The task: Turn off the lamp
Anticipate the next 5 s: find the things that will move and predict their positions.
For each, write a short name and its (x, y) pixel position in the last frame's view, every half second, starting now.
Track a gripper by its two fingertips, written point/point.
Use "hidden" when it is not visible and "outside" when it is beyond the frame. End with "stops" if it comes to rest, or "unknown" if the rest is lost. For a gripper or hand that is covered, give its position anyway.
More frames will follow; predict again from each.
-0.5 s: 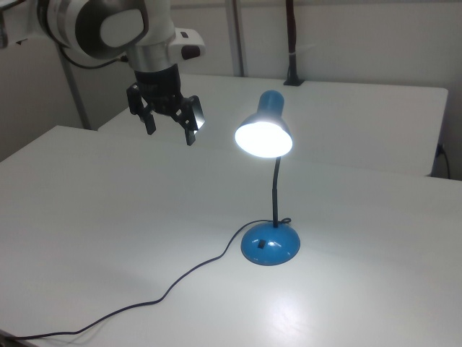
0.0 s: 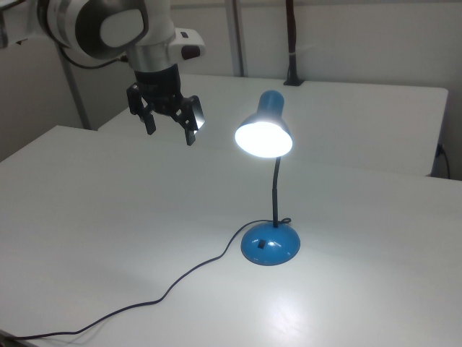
gripper: (191, 143)/(155, 133) (191, 143)/(155, 134) (209, 164)/(167, 165) (247, 209)/(221, 210) (250, 231)/(250, 231) (260, 247)/(259, 246) (263, 252)/(263, 252) (261, 247)/(261, 247) (260, 248)/(260, 248) (260, 250)/(259, 250) (243, 274)/(242, 274)

